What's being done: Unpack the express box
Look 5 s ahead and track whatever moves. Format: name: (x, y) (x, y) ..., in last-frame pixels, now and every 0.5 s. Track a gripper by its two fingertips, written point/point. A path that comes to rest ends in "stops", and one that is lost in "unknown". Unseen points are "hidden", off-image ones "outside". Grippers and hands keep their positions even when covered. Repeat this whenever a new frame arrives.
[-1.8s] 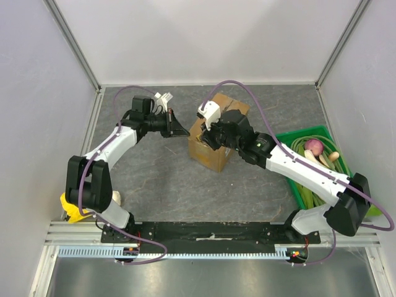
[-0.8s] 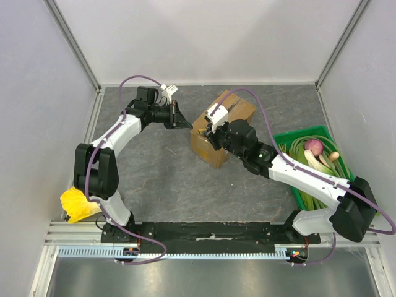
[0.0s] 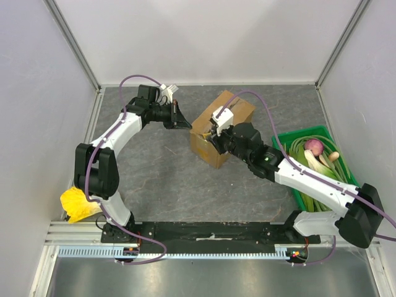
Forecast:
yellow utility knife: (212, 136) (214, 137) (218, 142) (219, 138) (217, 133) (214, 135) stops
robot's right gripper: (208, 136)/(208, 136) (209, 138)/(210, 137) (214, 140)/(214, 140) (219, 149)/(220, 148) (213, 132)/(213, 132) (211, 137)/(211, 136) stops

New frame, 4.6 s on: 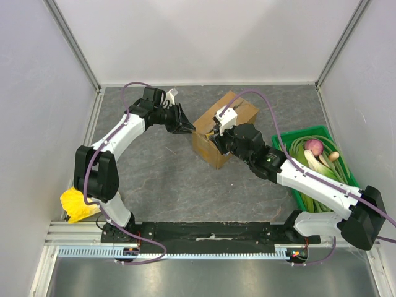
brown cardboard box: (225, 129) (225, 129) (228, 132) (232, 136) stops
yellow utility knife: (214, 135) (214, 135) (214, 136) (218, 140) (216, 135) (215, 138) (219, 143) (225, 134) hidden hidden hidden
robot's left gripper: (193, 131)/(195, 130) (191, 132)/(196, 130) (194, 130)/(194, 130) (196, 131)/(196, 131) (197, 131)/(197, 131) (197, 131)/(197, 131) (197, 130)/(197, 130) (197, 130)/(202, 127) (190, 121)/(195, 118) (188, 137)/(192, 135) (192, 132)/(196, 130)
robot's right gripper: (211, 136)/(211, 135) (210, 135)/(211, 135) (209, 137)/(210, 136) (213, 141)/(213, 141) (212, 134)/(212, 134) (209, 138)/(209, 137) (215, 144)/(215, 144) (227, 126)/(228, 126) (270, 108)/(270, 108) (280, 114)/(280, 115) (268, 122)/(268, 122)

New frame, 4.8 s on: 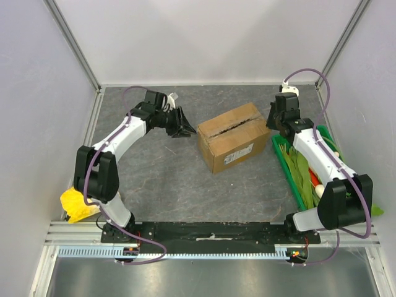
brown cardboard box: (233, 137) (227, 137) (205, 132) (205, 132) (205, 131) (205, 131) (200, 131) (199, 131) (199, 131) (199, 128) (200, 124)
robot's left gripper: (191, 135)/(195, 133) (189, 128)/(193, 125) (177, 110)/(182, 107) (164, 105)/(172, 101) (162, 132)/(166, 130) (181, 136)/(184, 135) (183, 121)/(186, 119) (169, 119)/(174, 116) (174, 135)/(180, 132) (178, 138)/(179, 138) (180, 122)/(180, 121)
robot's right gripper: (270, 121)/(270, 121) (262, 125)/(262, 125) (239, 139)/(240, 139) (249, 128)/(249, 128) (248, 107)/(249, 107) (240, 118)/(241, 118) (226, 138)/(226, 138) (222, 139)/(222, 139) (226, 123)/(226, 122) (222, 116)/(223, 116) (198, 124)/(199, 124)

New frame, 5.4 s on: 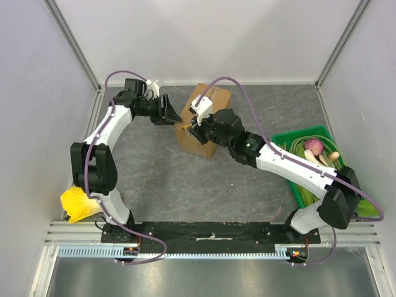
yellow utility knife: (193, 129) (193, 130) (193, 131) (193, 131) hidden hidden hidden (206, 135) hidden hidden (199, 129)
robot's left gripper: (175, 123)/(181, 121) (173, 131)/(179, 128) (175, 128)/(179, 126) (179, 124)/(179, 124) (180, 124)/(180, 124) (181, 124)/(181, 124) (182, 124)/(182, 124) (182, 124)/(182, 124) (182, 124)/(182, 124) stops
robot's right gripper: (189, 127)/(189, 127) (187, 128)/(188, 128) (188, 129)/(188, 129) (189, 129)/(189, 129) (190, 131)/(191, 131) (196, 131)/(196, 131) (201, 132)/(201, 131) (206, 131)/(206, 131) (209, 132)/(209, 131) (211, 126)/(211, 126) (194, 132)/(194, 131)

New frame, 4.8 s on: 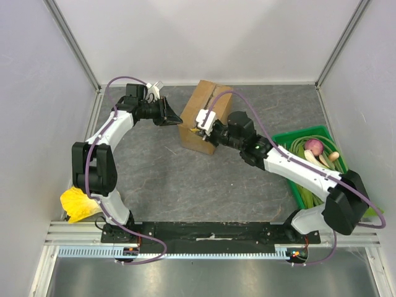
yellow utility knife: (200, 131) (197, 126) (196, 127) (197, 130) (201, 133) hidden hidden hidden hidden (253, 127) (254, 129)
robot's left gripper: (180, 122)/(182, 121) (180, 122)/(182, 121) (180, 122)/(182, 121) (181, 122)/(181, 122) (182, 123)/(182, 123) (182, 123)/(182, 123) (182, 123)/(182, 123) (179, 122)/(185, 119) (163, 115)/(173, 111) (162, 119)/(171, 115) (164, 122)/(173, 117)
robot's right gripper: (197, 131)/(197, 130) (193, 123)/(193, 123) (192, 125)/(192, 125) (194, 128)/(194, 128) (198, 130)/(198, 130) (202, 133)/(203, 133) (209, 133)/(209, 132) (232, 107)/(232, 107) (247, 119)/(248, 118) (250, 129)/(251, 130) (255, 127)/(259, 131)

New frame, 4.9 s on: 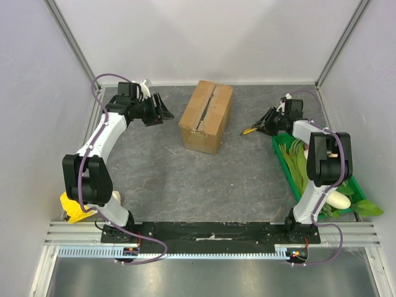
robot's left gripper: (163, 121)/(173, 117) (164, 122)/(174, 117) (173, 120)/(180, 115) (182, 123)/(184, 119) (188, 133)/(192, 129) (184, 122)/(190, 117) (184, 128)/(192, 121) stops
robot's right gripper: (254, 126)/(257, 130) (263, 118)/(276, 128) (236, 118)/(253, 120) (221, 126)/(238, 124) (230, 115)/(248, 114) (210, 108)/(230, 102) (210, 115)/(229, 108) (209, 114)/(228, 106) (208, 112)/(227, 106) (209, 110)/(228, 106) (210, 110)/(228, 105)

